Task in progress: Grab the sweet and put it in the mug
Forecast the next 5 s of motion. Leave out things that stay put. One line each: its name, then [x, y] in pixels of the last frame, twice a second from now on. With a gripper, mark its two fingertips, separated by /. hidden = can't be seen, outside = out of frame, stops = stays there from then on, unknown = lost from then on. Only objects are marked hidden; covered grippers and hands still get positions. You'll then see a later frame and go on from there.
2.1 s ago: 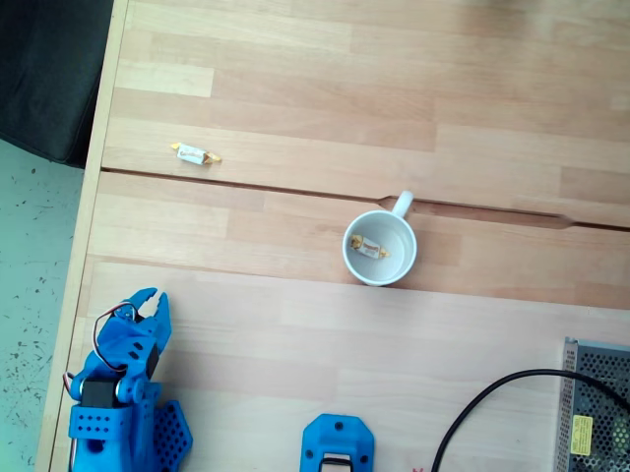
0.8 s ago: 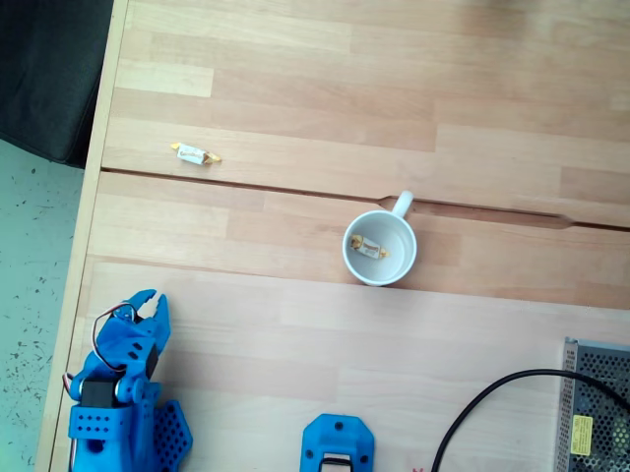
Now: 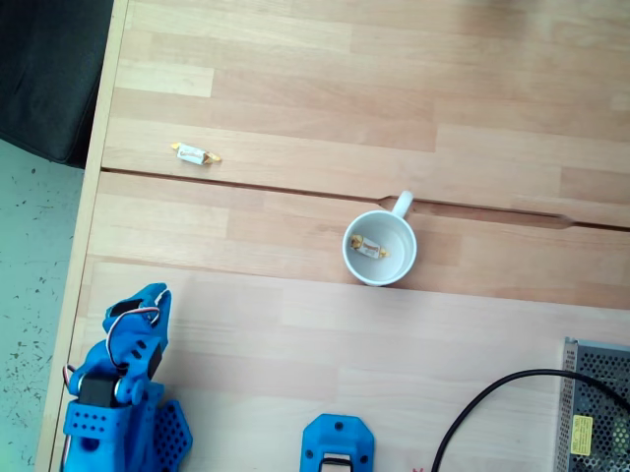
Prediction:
gripper: [169, 289]/[166, 286] [172, 276]/[170, 273] [176, 237]/[171, 224] [191, 218]/[175, 177] [210, 191]/[196, 148] [191, 181]/[175, 141] [189, 173]/[175, 132] [195, 178]/[182, 137] [198, 173]/[185, 133] [199, 170]/[187, 131] [199, 168]/[197, 161]

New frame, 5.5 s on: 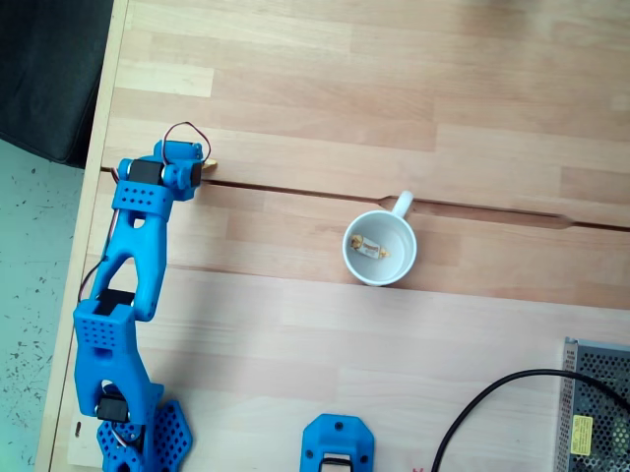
white and gold wrapped sweet: [192, 159] [176, 134] [260, 175] [348, 255] [378, 268] [371, 248] [373, 245] [386, 239] stops
gripper: [200, 168]/[198, 161] [191, 143]/[188, 136] [270, 191]/[269, 183] [364, 304]/[365, 296] [398, 292]/[398, 284] [378, 260]/[377, 252] [378, 260]/[377, 247] [377, 260]/[377, 249] [286, 274]/[286, 270] [179, 293]/[176, 290] [170, 297]/[167, 295]

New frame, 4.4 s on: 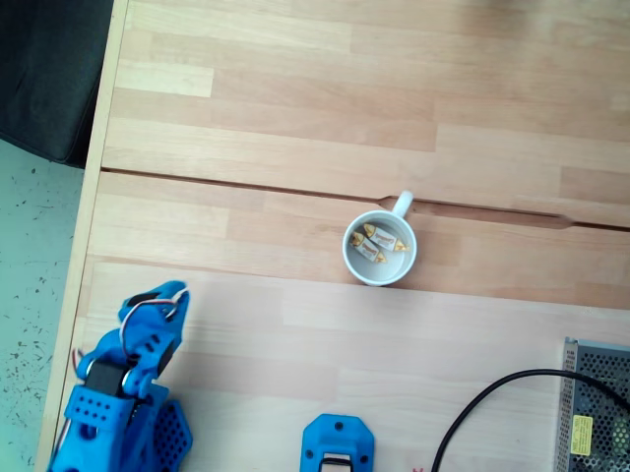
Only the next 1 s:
gripper: [190, 288]/[188, 285] [170, 297]/[167, 295] [170, 297]/[167, 295]

